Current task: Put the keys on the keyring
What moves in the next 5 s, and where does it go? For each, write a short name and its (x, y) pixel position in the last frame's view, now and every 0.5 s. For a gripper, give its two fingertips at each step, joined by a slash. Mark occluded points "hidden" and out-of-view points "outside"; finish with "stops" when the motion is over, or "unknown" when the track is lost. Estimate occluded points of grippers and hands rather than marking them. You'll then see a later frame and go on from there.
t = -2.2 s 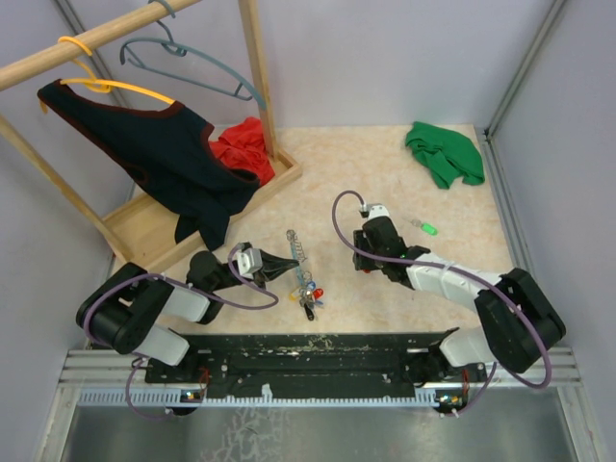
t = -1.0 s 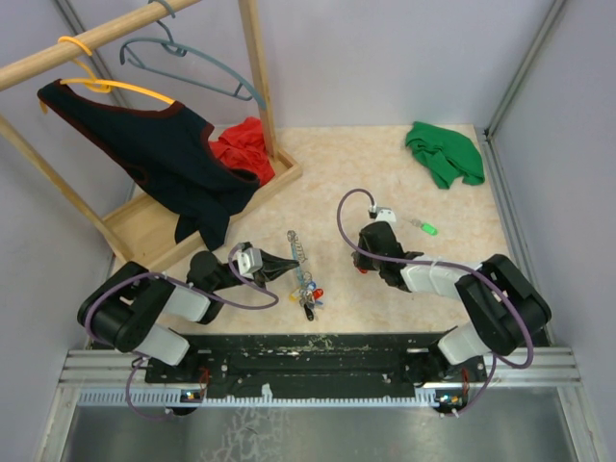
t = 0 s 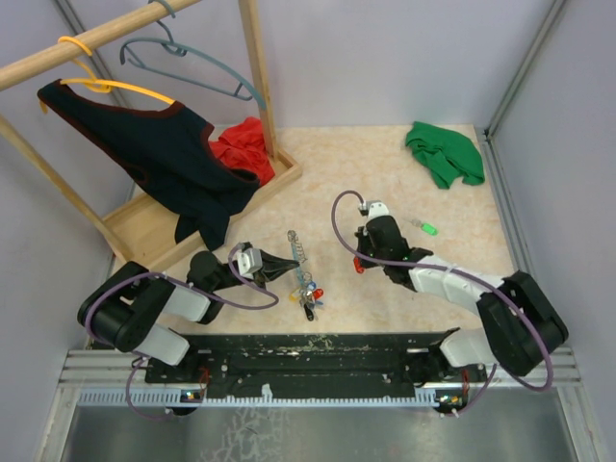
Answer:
key with red tag: (358, 263) (348, 253) (324, 265) hidden hidden hidden hidden hidden hidden hidden (350, 274)
robot's right gripper: (358, 252)/(358, 252) (346, 244)/(346, 244) (321, 259)/(321, 258) (311, 268)/(311, 267) (311, 269)/(311, 268) (310, 264)/(310, 263) (308, 263)/(308, 262) (314, 262)/(314, 261) (345, 280)/(345, 280) (354, 269)/(355, 268) (344, 264)/(352, 258)

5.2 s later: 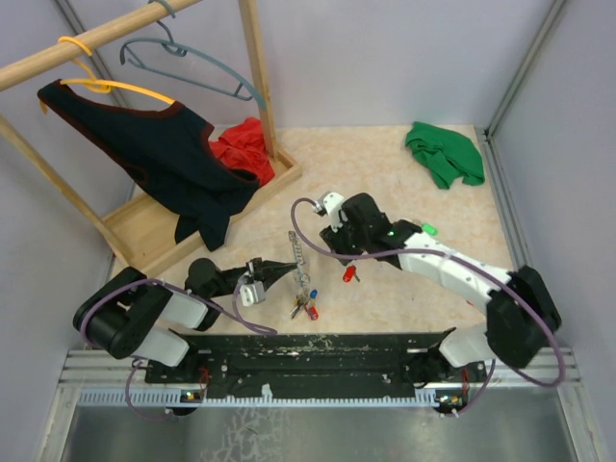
robot's right gripper: (334, 254)/(344, 243) (311, 261)/(317, 246) (308, 267)/(313, 252) (307, 254)/(313, 243) (317, 259)/(319, 251) (306, 277)/(305, 273) (304, 268)/(304, 264) (303, 267)/(303, 263) (302, 267)/(302, 265) stops

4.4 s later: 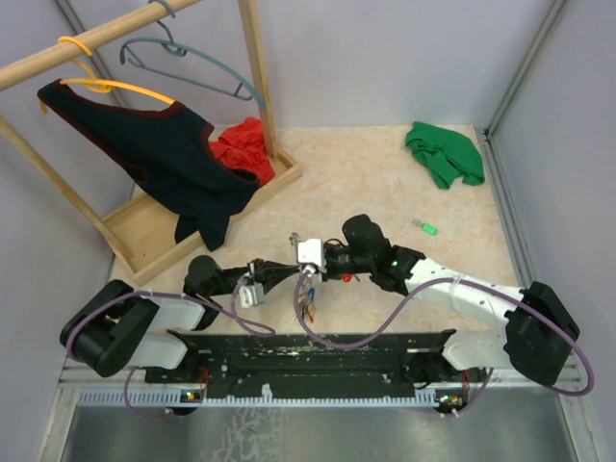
robot's right gripper: (302, 267)/(302, 266) (301, 269)/(301, 268) (302, 274)/(302, 270) (308, 278)/(308, 269) (325, 278)/(334, 265) (321, 265)/(331, 255) (312, 268)/(320, 257) (320, 264)/(331, 255) (317, 266)/(327, 254) (315, 264)/(322, 256) (321, 261)/(333, 252)

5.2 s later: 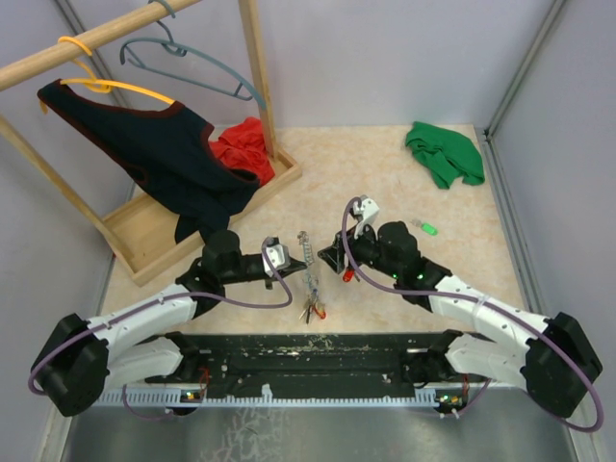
robot's right gripper: (319, 251)/(333, 242) (312, 257)/(325, 247) (324, 262)/(338, 253) (315, 263)/(330, 250) (310, 264)/(323, 252) (313, 267)/(327, 256) (328, 269)/(342, 261) (345, 265)/(353, 261) (351, 263)/(355, 262) stops

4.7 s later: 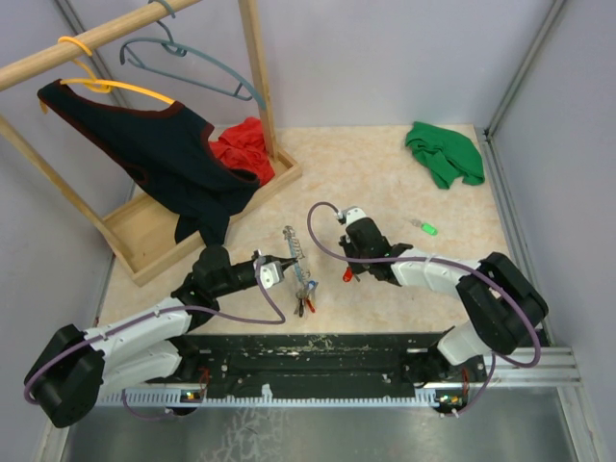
large keyring with coloured keys: (299, 269) (299, 269) (300, 271) (302, 273) (303, 275) (303, 279) (302, 284) stops
key with red tag: (350, 274) (352, 274) (349, 267) (335, 263) (325, 271) (320, 276) (315, 281) (313, 284) stops
robot's left gripper: (297, 260)/(297, 260) (297, 261)/(297, 261) (298, 261)/(298, 261) (300, 267)/(300, 267) (298, 268)/(298, 268) (299, 274)/(299, 274) (299, 278)/(299, 278) stops
robot's right gripper: (350, 261)/(353, 260) (351, 264)/(354, 263) (351, 264)/(351, 264) (329, 253)/(330, 252) (318, 266)/(318, 265) (311, 280)/(311, 279) stops

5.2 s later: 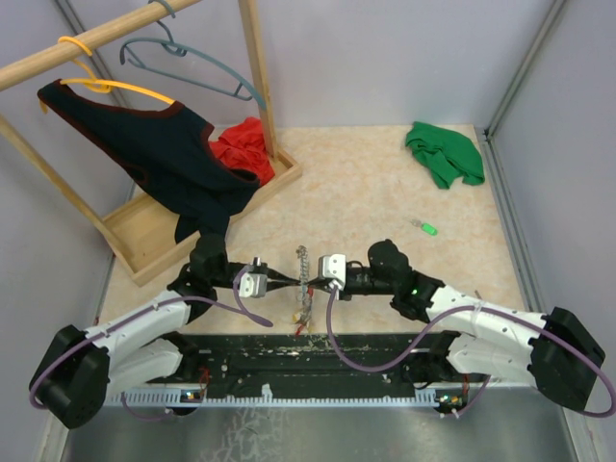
key with red tag: (310, 291) (311, 290) (311, 289) (312, 289) hidden hidden hidden hidden (321, 273) (319, 277) (317, 282)
robot's left gripper: (301, 284)/(301, 284) (302, 287)/(302, 287) (304, 284)/(304, 284) (306, 281)/(306, 281) (306, 283)/(306, 283) (314, 277)/(314, 277) (313, 275)/(313, 275) (305, 272)/(305, 272) (306, 277)/(306, 277) stops
robot's right gripper: (307, 284)/(307, 283) (306, 285)/(306, 284) (307, 283)/(307, 282) (310, 283)/(310, 282) (309, 282)/(309, 281) (304, 270)/(304, 269) (307, 264)/(307, 263) (326, 256)/(327, 255) (313, 268)/(313, 267) (311, 272)/(311, 271) (311, 274)/(311, 273)

